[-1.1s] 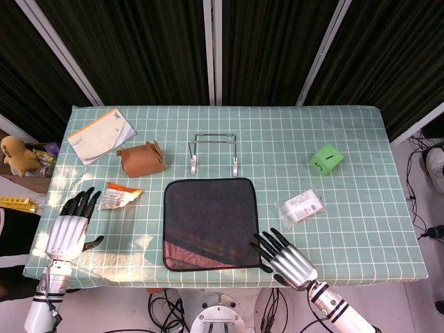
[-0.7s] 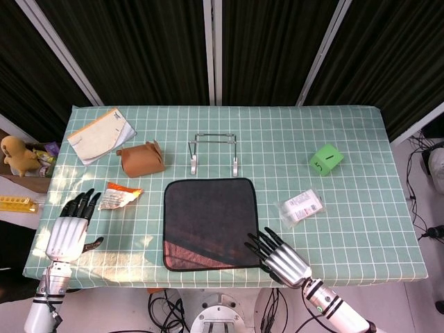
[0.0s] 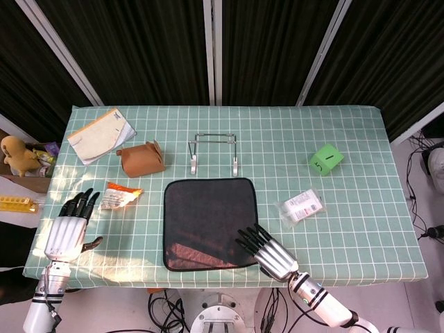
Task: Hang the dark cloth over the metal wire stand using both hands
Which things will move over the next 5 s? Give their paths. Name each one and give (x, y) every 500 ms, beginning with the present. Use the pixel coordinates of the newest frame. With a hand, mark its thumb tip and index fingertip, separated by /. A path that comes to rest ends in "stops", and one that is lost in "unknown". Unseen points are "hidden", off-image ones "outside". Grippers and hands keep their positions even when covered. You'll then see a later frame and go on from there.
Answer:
dark grey and blue cloth: (211, 224) (211, 224) (211, 225) (214, 226) (208, 219) (201, 210) (198, 204) (197, 197) (197, 191) stops
left robot hand: (102, 237)/(99, 192) (99, 237)/(96, 191) (99, 237)/(95, 192) (103, 240)/(99, 194) (126, 244)/(121, 200) (154, 242)/(148, 205) (167, 233)/(158, 201) (173, 231)/(165, 199) (173, 231)/(174, 203) (175, 224)/(179, 206) (189, 227)/(194, 214)
right robot hand: (255, 262)/(236, 240) (249, 257)/(235, 241) (244, 251)/(235, 241) (240, 244)/(236, 238) (224, 222)/(220, 216) (205, 196)/(201, 191) (196, 180)/(193, 174) (193, 172)/(190, 167) (192, 164)/(189, 159) stops

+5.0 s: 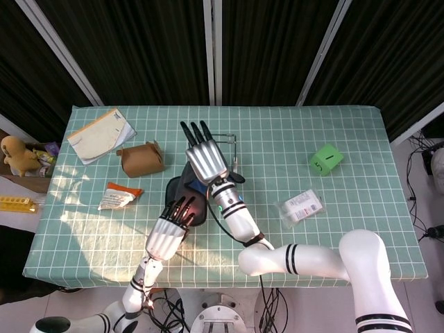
dark grey and blue cloth: (198, 190) (197, 189) (197, 189) (199, 191) (202, 193) (211, 188) (208, 172) (206, 151) (205, 144) (206, 148) (210, 155)
left robot hand: (189, 228)/(194, 214) (187, 219)/(191, 212) (183, 215)/(185, 210) (174, 215)/(173, 208) (156, 206)/(153, 198) (157, 196)/(155, 190) (169, 171)/(169, 162) (160, 133)/(159, 125) (155, 123)/(153, 115) (156, 119)/(147, 109) (161, 108)/(135, 91)
right robot hand: (192, 164)/(189, 159) (192, 164)/(188, 159) (194, 165)/(191, 160) (207, 169)/(204, 163) (239, 178)/(236, 172) (252, 178)/(249, 172) (245, 153)/(244, 146) (242, 131)/(242, 125) (241, 121)/(241, 113) (232, 121)/(237, 106) (226, 123)/(243, 86)

